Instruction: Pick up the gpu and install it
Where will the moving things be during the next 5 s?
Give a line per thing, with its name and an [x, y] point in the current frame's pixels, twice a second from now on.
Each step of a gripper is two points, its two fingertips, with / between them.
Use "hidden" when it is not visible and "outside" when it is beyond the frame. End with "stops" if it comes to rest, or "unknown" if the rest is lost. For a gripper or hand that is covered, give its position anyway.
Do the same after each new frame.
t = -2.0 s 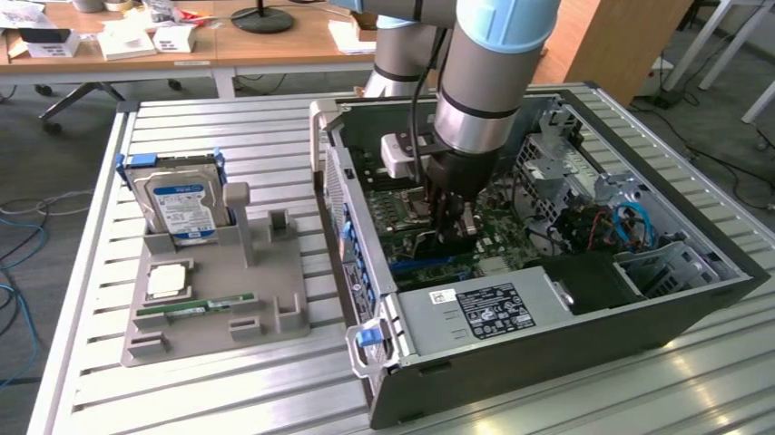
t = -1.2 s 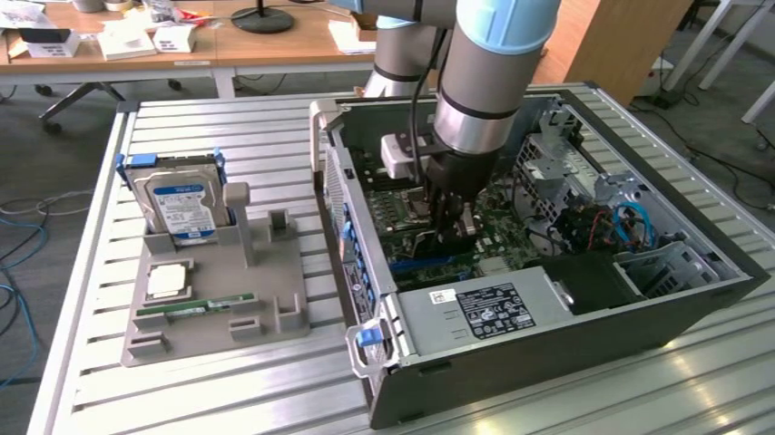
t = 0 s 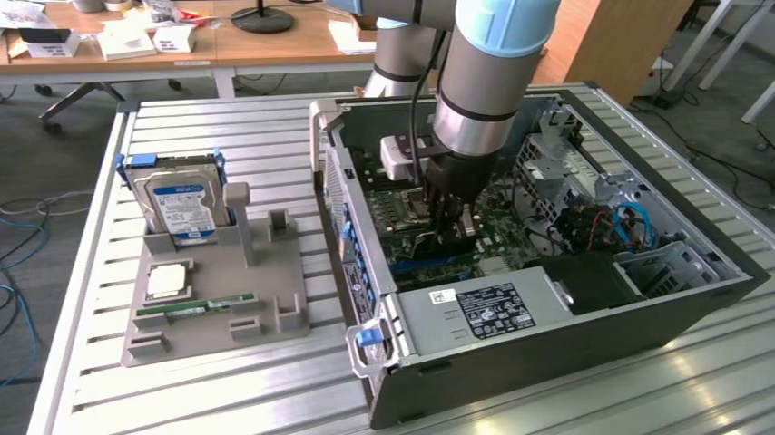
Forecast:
gripper: [434, 236]/[438, 246] [435, 237]/[438, 246] [435, 237]/[438, 246] [435, 237]/[438, 246] [434, 236]/[439, 246] [433, 233]/[440, 250] [433, 232]/[441, 249] [437, 215]/[445, 233] [439, 211]/[447, 228] [440, 204]/[448, 222] [442, 198]/[450, 216]

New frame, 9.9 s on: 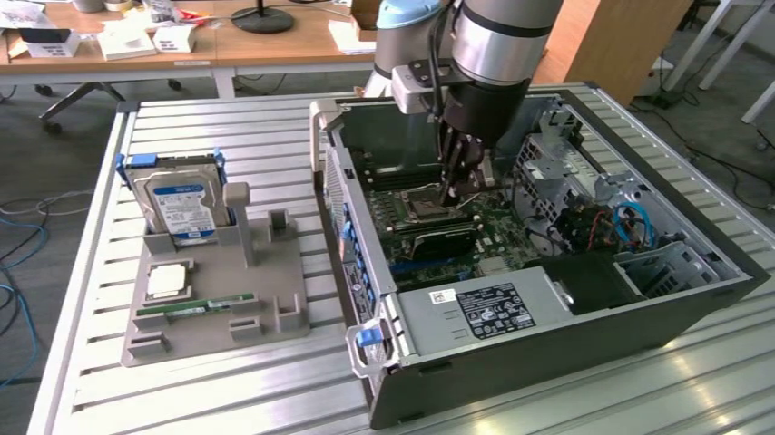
gripper: [448, 202]/[448, 203] [445, 203]/[445, 203] [443, 203]/[443, 203] [437, 204]/[437, 204] [436, 206]/[436, 207] [436, 206]/[436, 207] [435, 208]/[435, 209] [434, 210]/[434, 211] [431, 213]/[431, 213] [431, 217]/[431, 217] [428, 220]/[429, 220]

